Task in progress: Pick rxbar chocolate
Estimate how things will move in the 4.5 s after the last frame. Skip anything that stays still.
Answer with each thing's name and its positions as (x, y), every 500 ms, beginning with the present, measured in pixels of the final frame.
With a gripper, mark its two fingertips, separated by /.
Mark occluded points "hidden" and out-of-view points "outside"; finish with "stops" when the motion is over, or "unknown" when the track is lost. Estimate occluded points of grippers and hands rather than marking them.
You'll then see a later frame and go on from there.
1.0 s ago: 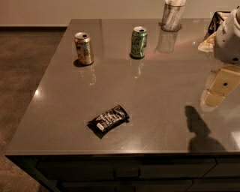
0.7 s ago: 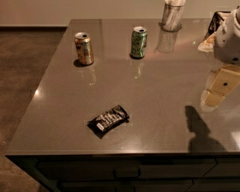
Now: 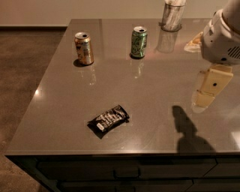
black RXBAR chocolate bar: (109, 120) (109, 120) (109, 120) (109, 120) (109, 120) (108, 121) (108, 122) (109, 120) (112, 112) (116, 89)
robot gripper: (198, 110)/(186, 49) (175, 119)/(157, 59) (150, 129)/(130, 72) (136, 136)/(115, 81) (127, 142)/(108, 89) (124, 137)/(110, 98) (120, 132)/(112, 107) (118, 127)/(114, 111) (121, 120)/(115, 104) (125, 97)/(119, 80)

